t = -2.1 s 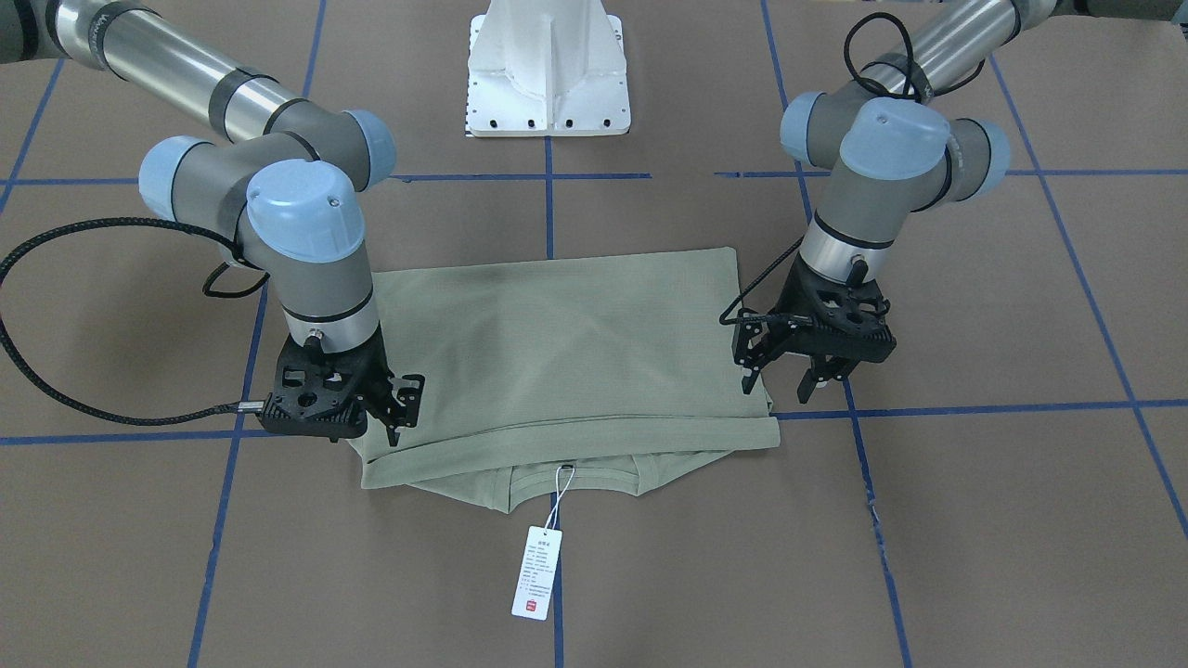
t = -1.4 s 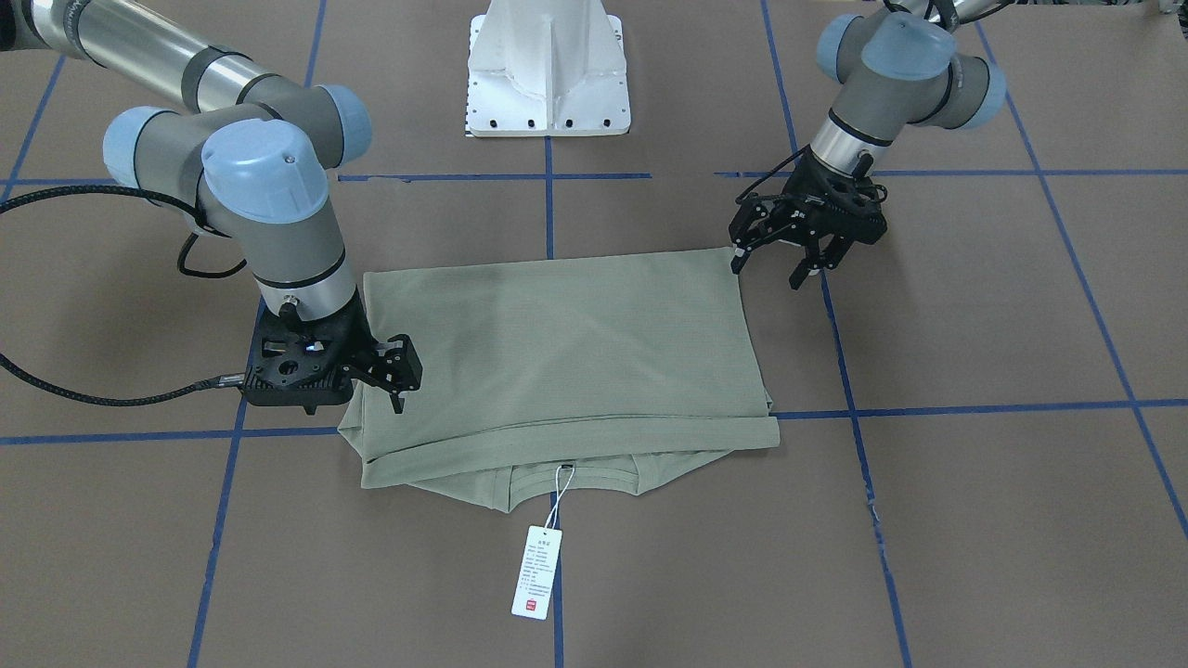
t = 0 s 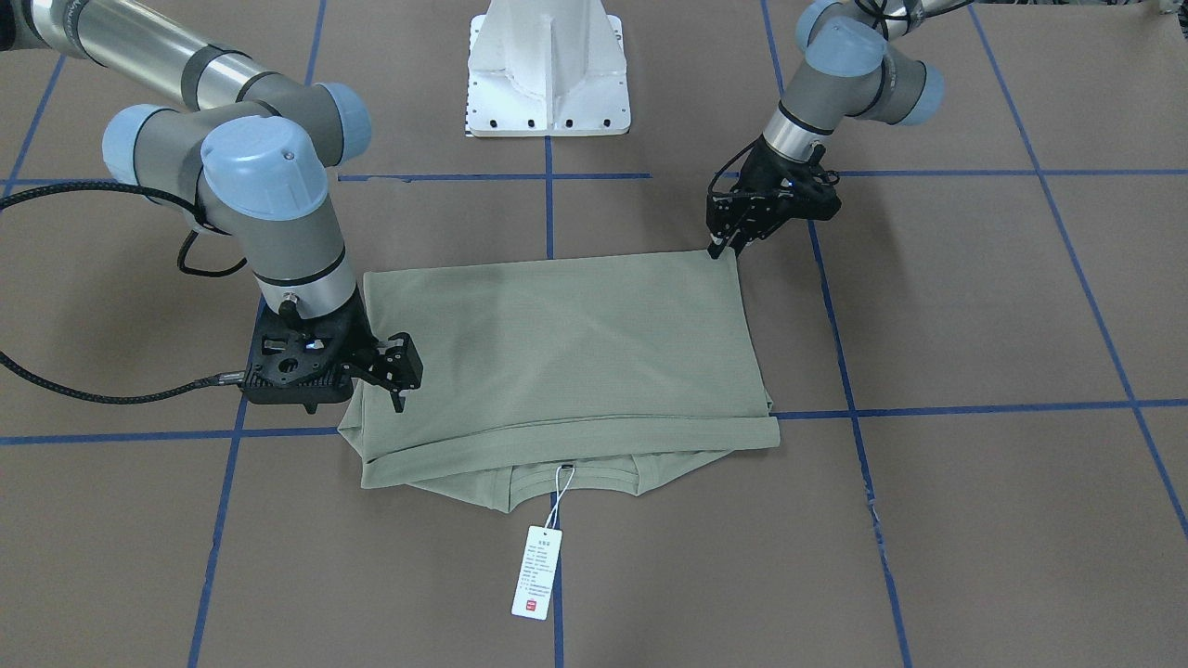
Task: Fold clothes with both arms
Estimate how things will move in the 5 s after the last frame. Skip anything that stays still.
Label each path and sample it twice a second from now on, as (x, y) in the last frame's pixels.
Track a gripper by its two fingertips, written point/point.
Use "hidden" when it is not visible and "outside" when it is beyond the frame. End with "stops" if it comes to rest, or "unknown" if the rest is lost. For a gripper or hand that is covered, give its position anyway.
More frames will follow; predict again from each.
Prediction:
olive green shirt with tag: (562, 375) (562, 373) (621, 402) (686, 434) (752, 467) (765, 473) stops
robot's left gripper: (732, 258)/(709, 257) (723, 253)/(722, 253) (822, 323)/(820, 323) (943, 503)/(941, 503) (984, 602)/(981, 602) (987, 554)/(926, 546) (992, 511)/(913, 496) stops
robot's right gripper: (398, 407)/(318, 409) (398, 407)/(319, 408) (398, 407)/(319, 408) (400, 406)/(320, 408) (407, 401)/(328, 403) (501, 403)/(425, 398) (623, 437)/(556, 428) (620, 434)/(578, 428) (612, 440)/(576, 435) (599, 438)/(598, 438) (612, 429)/(610, 429)

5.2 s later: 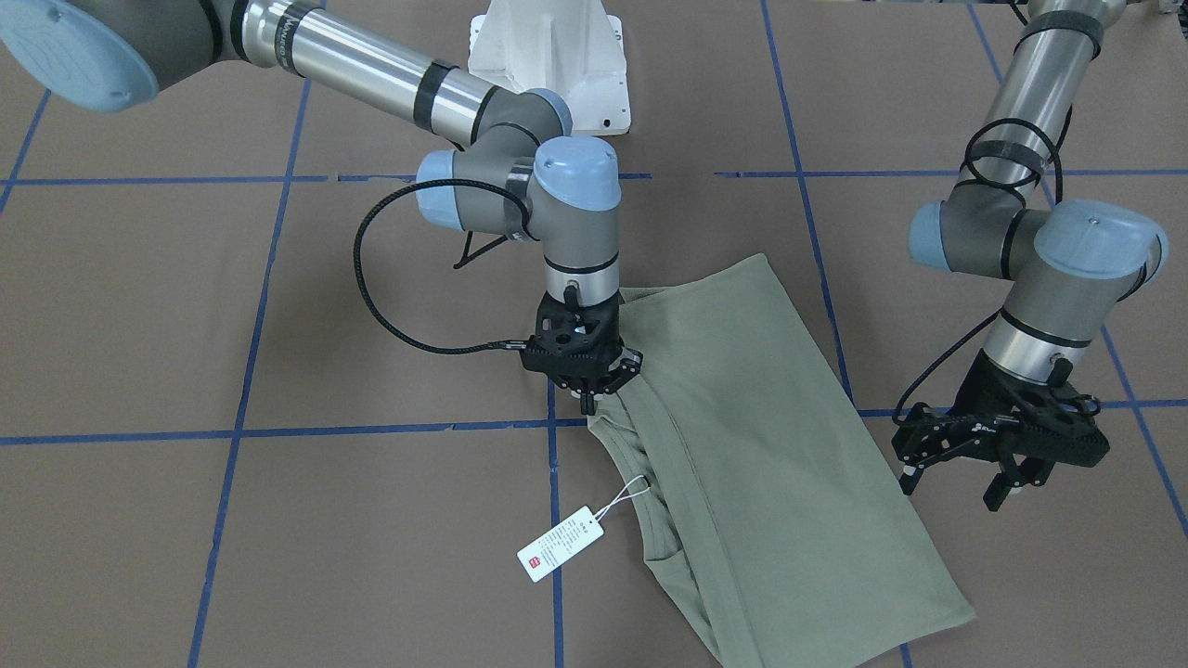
olive green shirt with tag: (763, 473) (652, 432) (607, 414) (571, 399) (559, 393) stops
robot's right gripper: (592, 413)/(590, 413) (492, 331)/(490, 331) (419, 293)/(416, 293) (433, 285)/(398, 282) (490, 273)/(425, 277) (511, 282)/(449, 289) (498, 294)/(444, 299) (488, 298)/(446, 302) (486, 300)/(454, 303) stops

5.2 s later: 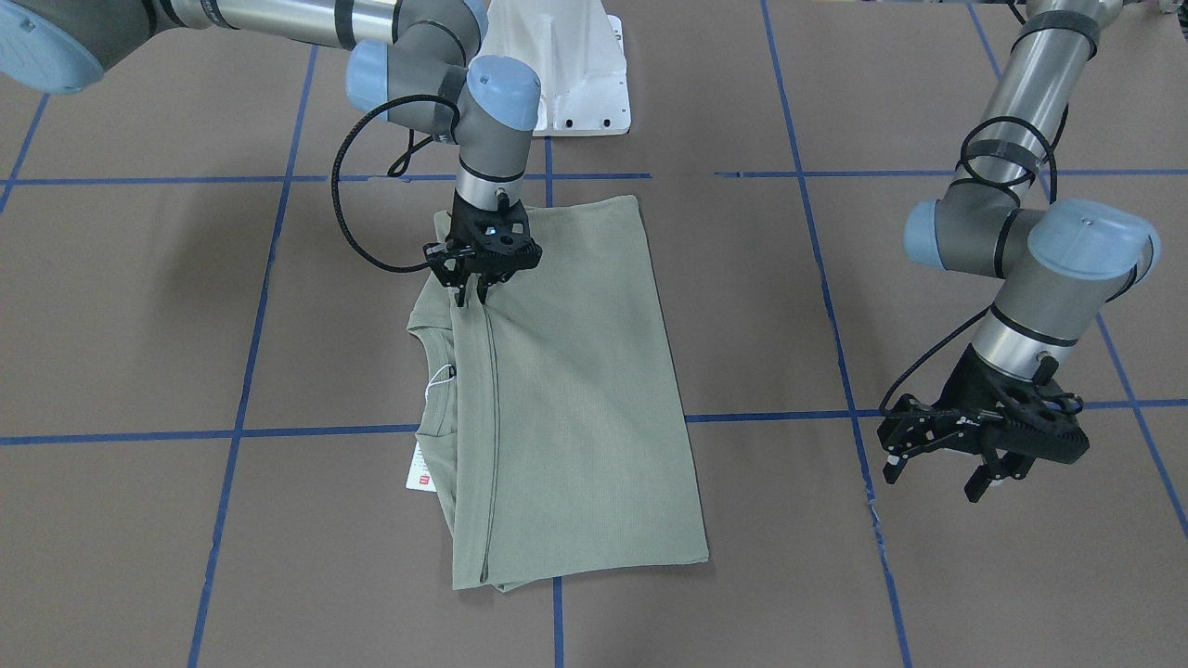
robot's left gripper: (965, 497)/(890, 479) (965, 497)/(890, 480) (965, 497)/(890, 479) (964, 497)/(888, 479) (958, 495)/(883, 477) (956, 494)/(881, 476) (952, 492)/(877, 474) (931, 482)/(860, 465) (903, 473)/(835, 455) stops
robot's right gripper: (479, 302)/(459, 304) (476, 302)/(461, 304) (471, 303)/(467, 303) (461, 298)/(460, 298) (418, 295)/(415, 295) (433, 293)/(388, 295) (470, 300)/(402, 306) (503, 372)/(434, 377) (480, 399)/(411, 405) (459, 402)/(392, 409) (421, 418)/(352, 426)

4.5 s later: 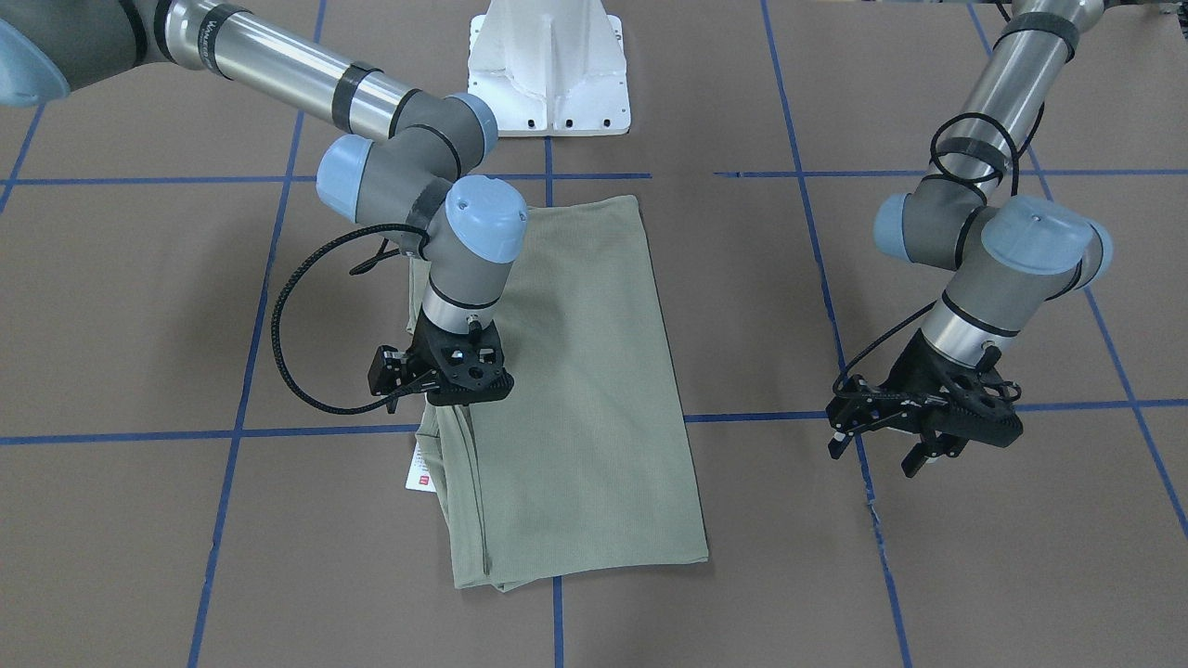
robot's left gripper: (902, 472)/(834, 455) (904, 471)/(836, 454) (901, 469)/(833, 452) (855, 405)/(793, 386) (792, 275)/(740, 254) (716, 211)/(676, 202) (655, 198)/(625, 198) (642, 204)/(612, 206) stops
robot's right gripper: (461, 402)/(393, 409) (425, 416)/(356, 424) (381, 431)/(307, 440) (422, 343)/(345, 350) (460, 274)/(396, 279) (470, 235)/(416, 236) (466, 231)/(415, 233) (471, 228)/(419, 230) (472, 226)/(421, 229) stops

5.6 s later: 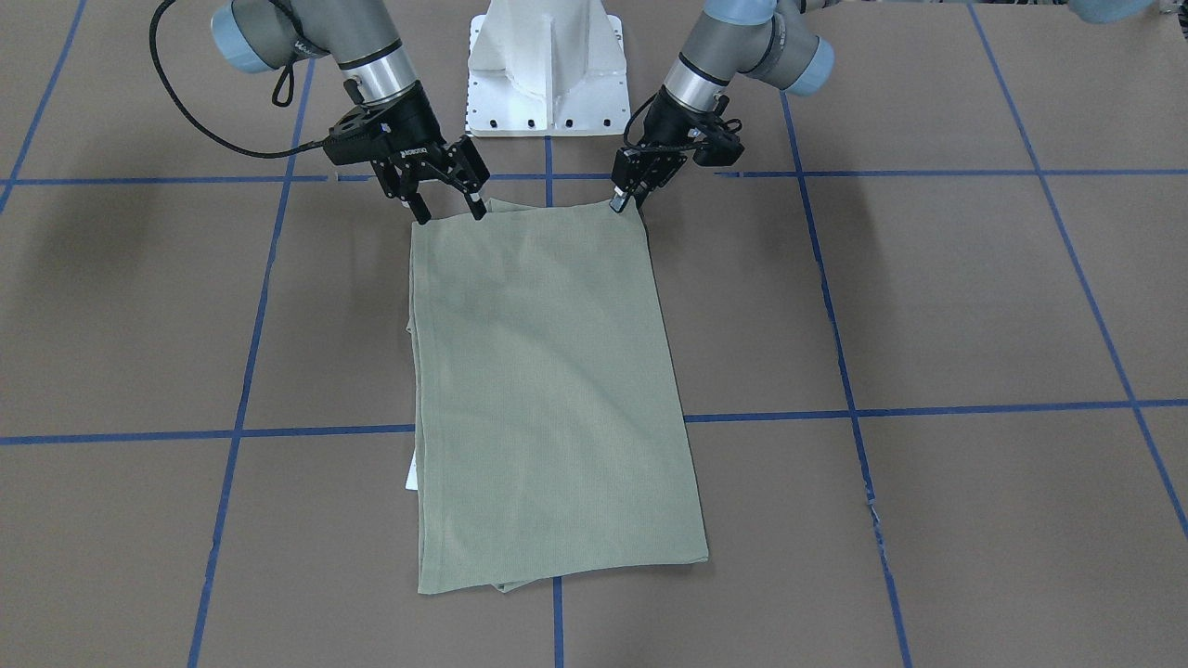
olive green shirt with tag: (548, 397) (548, 397) (548, 397) (548, 397) (548, 397) (548, 397) (548, 395) (551, 390) (553, 385) (551, 367) (549, 349)
robot's left gripper: (633, 209)/(613, 211) (621, 211)/(620, 211) (621, 211)/(620, 212) (621, 211)/(620, 211) (621, 211)/(620, 211) (620, 211)/(619, 211) (621, 211)/(620, 211) (621, 211)/(619, 211) (620, 178)/(619, 178) (627, 78)/(626, 77) (626, 128)/(625, 127)
robot's right gripper: (481, 220)/(429, 224) (486, 218)/(437, 219) (484, 219)/(439, 211) (505, 227)/(460, 218) (506, 232)/(461, 223) (503, 237)/(461, 229) (509, 238)/(468, 230) (499, 241)/(489, 239) (495, 216)/(492, 215) (483, 102)/(479, 102) (492, 152)/(488, 151)

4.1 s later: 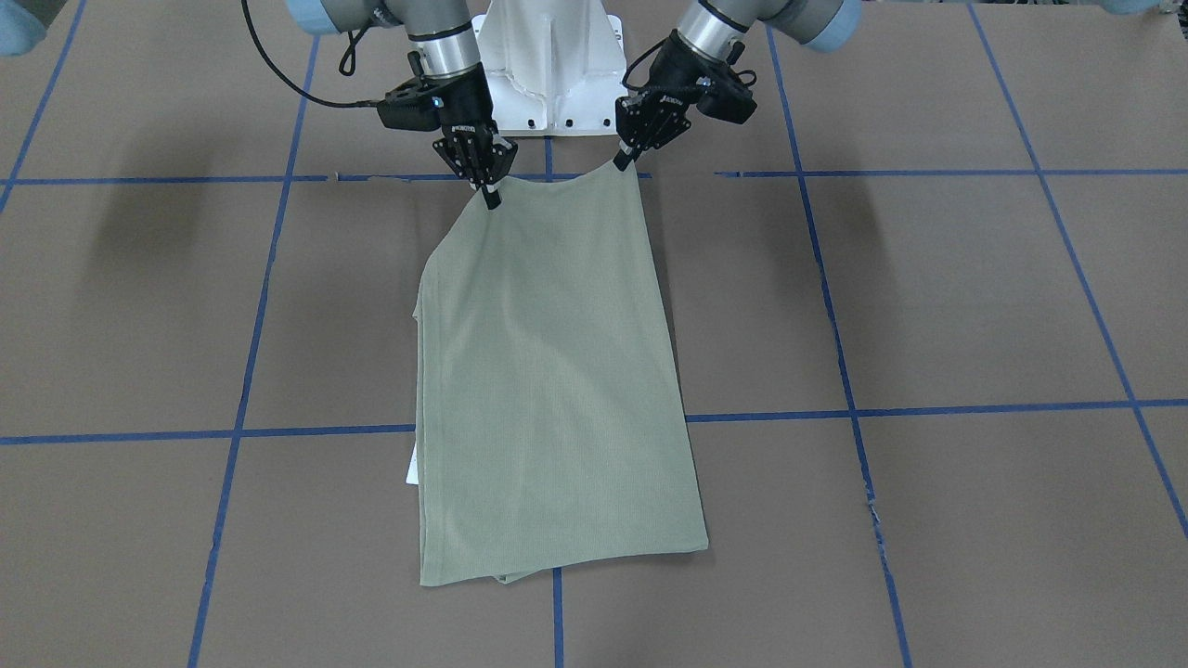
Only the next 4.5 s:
olive green shirt with tag: (553, 384) (551, 365) (548, 347) (546, 328) (546, 334) (546, 341) stops
robot's left gripper: (621, 168)/(619, 167) (628, 74)/(626, 74) (626, 139)/(624, 138) (638, 228)/(636, 228) (648, 309)/(646, 309) (656, 351)/(654, 351) (665, 356)/(640, 357) (694, 346)/(630, 341) stops
robot's right gripper: (494, 206)/(491, 206) (482, 98)/(479, 97) (493, 163)/(489, 163) (498, 254)/(494, 254) (508, 320)/(505, 319) (499, 367)/(496, 365) (515, 376)/(481, 365) (553, 350)/(488, 337) (542, 357)/(479, 347) (457, 445)/(389, 429)

